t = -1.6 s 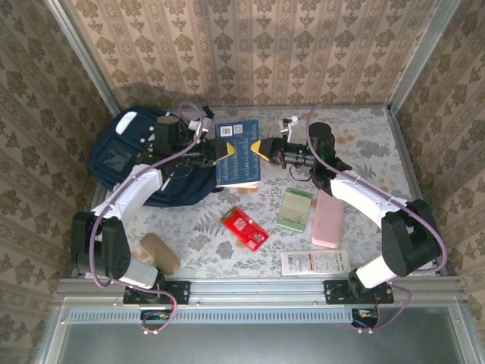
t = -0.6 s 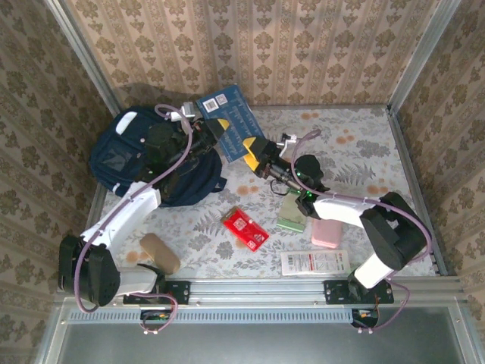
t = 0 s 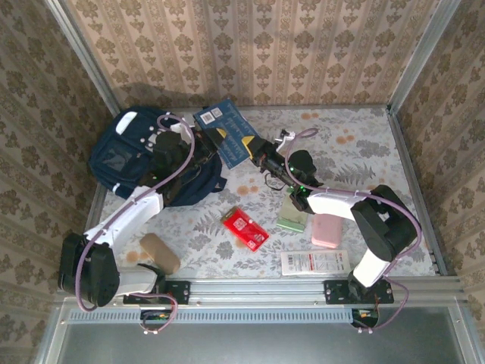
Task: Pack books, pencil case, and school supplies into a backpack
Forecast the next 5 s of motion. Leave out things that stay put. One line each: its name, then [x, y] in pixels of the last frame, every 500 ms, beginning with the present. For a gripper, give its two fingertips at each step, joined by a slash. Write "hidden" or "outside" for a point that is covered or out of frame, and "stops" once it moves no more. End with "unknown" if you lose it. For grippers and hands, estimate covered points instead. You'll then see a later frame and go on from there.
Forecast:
blue book: [227, 133] [245, 151] [258, 168] [258, 171] [264, 172] hidden hidden hidden hidden hidden hidden
navy backpack: [156, 158] [156, 158] [156, 158] [156, 158] [162, 157] [175, 157] [189, 158] [203, 158] [198, 155] [198, 158] [196, 164]
left gripper: [227, 133]/[225, 136] [206, 145]/[204, 151] [189, 155]/[187, 163] [190, 162]/[189, 166] [195, 149]/[194, 153] [201, 139]/[200, 142] [207, 130]/[206, 133] [213, 122]/[212, 125] [205, 115]/[204, 118] [201, 120]/[200, 123] [210, 135]/[207, 140]
right gripper: [242, 140]/[244, 143] [258, 154]/[260, 158] [271, 168]/[273, 172] [271, 171]/[273, 174] [276, 170]/[277, 173] [262, 159]/[263, 162] [243, 145]/[245, 148] [225, 131]/[226, 135] [217, 134]/[221, 143] [237, 157]/[243, 163] [271, 174]/[276, 180]

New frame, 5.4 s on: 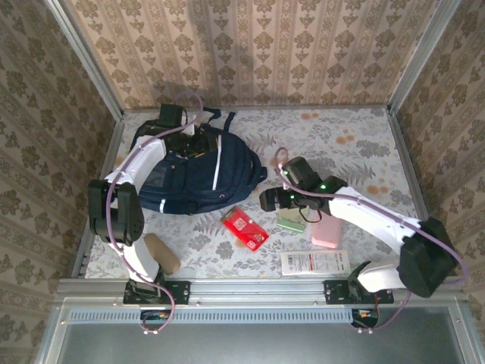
red stationery packet: [245, 228] [245, 228] [245, 228] [247, 230] [250, 231] [249, 232] [249, 233] [247, 233] [252, 225] [266, 204] [266, 194]
left gripper: [216, 141]/[205, 154] [215, 161]/[209, 170] [215, 160]/[210, 170] [227, 186]/[222, 195] [239, 212]/[234, 220] [241, 220]/[236, 227] [241, 222]/[235, 230] [244, 222]/[236, 230] [242, 214]/[234, 221] [232, 196]/[227, 201] [231, 191]/[222, 187]
right gripper: [260, 201]/[265, 202] [247, 211]/[254, 213] [233, 219]/[240, 225] [242, 215]/[248, 221] [251, 211]/[256, 218] [250, 212]/[254, 219] [246, 213]/[249, 221] [245, 216]/[247, 223] [251, 211]/[252, 217] [266, 196]/[268, 199] [267, 188]/[269, 190]

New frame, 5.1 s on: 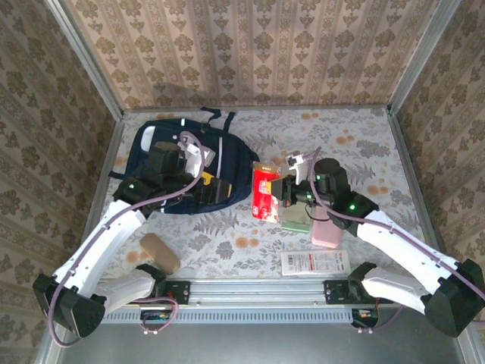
red stationery packet: [266, 193] [257, 196] [251, 206] [253, 204] [254, 199] [254, 181] [253, 163] [262, 156] [276, 156] [286, 166] [289, 174]
left gripper: [231, 190]/[221, 184] [246, 197]/[242, 187] [252, 204]/[248, 200] [254, 202]/[249, 198] [255, 197]/[251, 193] [254, 179]/[250, 179] [253, 161]/[250, 164] [248, 156]/[245, 161] [242, 158]/[237, 167] [231, 157]/[224, 168] [232, 158]/[223, 168]
right gripper: [266, 187]/[268, 189] [256, 189]/[259, 187] [250, 198]/[254, 194] [250, 198]/[255, 192] [252, 195]/[257, 189] [259, 182]/[262, 181] [266, 170]/[268, 172] [275, 165]/[276, 169] [285, 166]/[287, 170] [294, 175]/[295, 179] [296, 182]/[297, 186]

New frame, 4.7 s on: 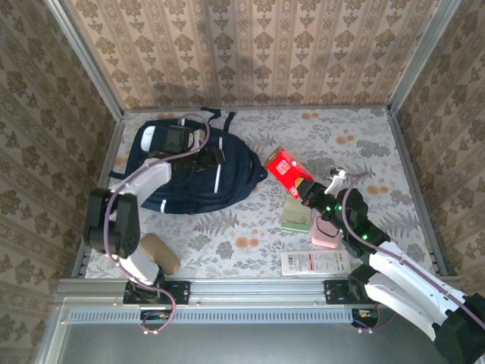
navy backpack: [192, 167] [192, 167] [192, 167] [194, 167] [203, 168] [219, 169] [224, 167] [222, 166] [219, 166] [217, 167] [206, 172]
red stationery packet: [289, 172] [289, 174] [289, 175] [290, 178] [288, 181] [282, 182] [270, 181] hidden hidden hidden hidden
left gripper: [225, 155]/[217, 167] [236, 160]/[227, 168] [228, 162]/[224, 168] [226, 158]/[224, 161] [225, 147]/[225, 151] [231, 140]/[230, 143] [230, 133]/[230, 136] [227, 132]/[227, 135] [225, 133]/[224, 136] [223, 134]/[222, 137] [224, 144]/[220, 149]
right gripper: [296, 181]/[297, 185] [296, 183]/[297, 187] [296, 184]/[297, 187] [298, 186]/[298, 190] [296, 188]/[297, 191] [290, 188]/[291, 192] [280, 185]/[281, 189] [270, 179]/[272, 184] [261, 176]/[264, 182] [252, 173]/[257, 181] [278, 187]/[289, 192]

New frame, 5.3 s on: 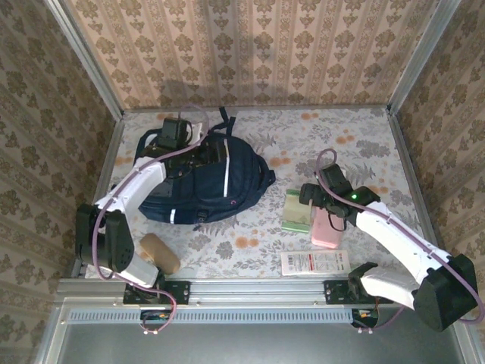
pink pencil case: [328, 218] [328, 218] [328, 218] [330, 218] [332, 218] [331, 216] [326, 205] [299, 190] [277, 188] [273, 187] [265, 176]
left gripper: [225, 151]/[218, 158] [224, 143]/[216, 155] [224, 142]/[216, 155] [224, 142]/[216, 155] [224, 142]/[216, 155] [225, 142]/[217, 155] [235, 145]/[226, 157] [266, 157]/[256, 165] [280, 156]/[270, 165] [284, 155]/[272, 165] [266, 149]/[259, 158]
right gripper: [299, 197]/[314, 200] [305, 209]/[340, 217] [306, 213]/[346, 222] [308, 212]/[348, 222] [310, 214]/[350, 224] [309, 216]/[347, 225] [307, 205]/[339, 212] [281, 200]/[311, 201] [262, 203]/[293, 197] [260, 202]/[291, 195] [263, 195]/[289, 186]

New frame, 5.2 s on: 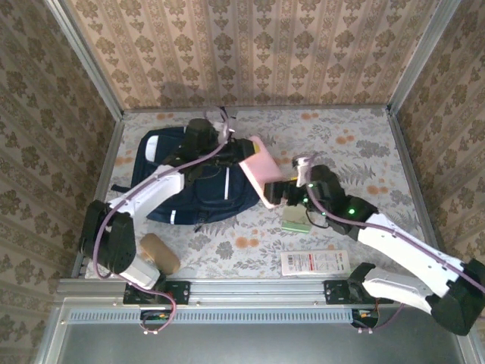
navy backpack: [199, 177] [199, 177] [199, 177] [199, 177] [199, 177] [200, 177] [201, 176] [202, 176] [213, 174] [213, 177] [219, 177]
pink pencil case: [262, 172] [252, 152] [251, 150] [262, 153] [289, 162] [301, 168] [300, 173] [299, 178] [300, 179] [262, 188] [245, 165]
left gripper: [259, 147]/[254, 155] [239, 131]/[233, 141] [237, 130]/[232, 140] [231, 134]/[225, 147] [237, 150]/[228, 160] [242, 159]/[234, 165] [240, 160]/[235, 165] [239, 162]/[237, 165] [227, 148]/[226, 151] [215, 146]/[214, 149] [218, 145]/[217, 148]
right gripper: [264, 192]/[289, 182] [271, 156]/[278, 175] [267, 154]/[272, 167] [277, 157]/[281, 167] [302, 166]/[304, 175] [313, 172]/[314, 181] [312, 176]/[313, 185] [311, 180]/[312, 189] [311, 182]/[313, 190] [277, 187]/[280, 194] [257, 161]/[260, 170]

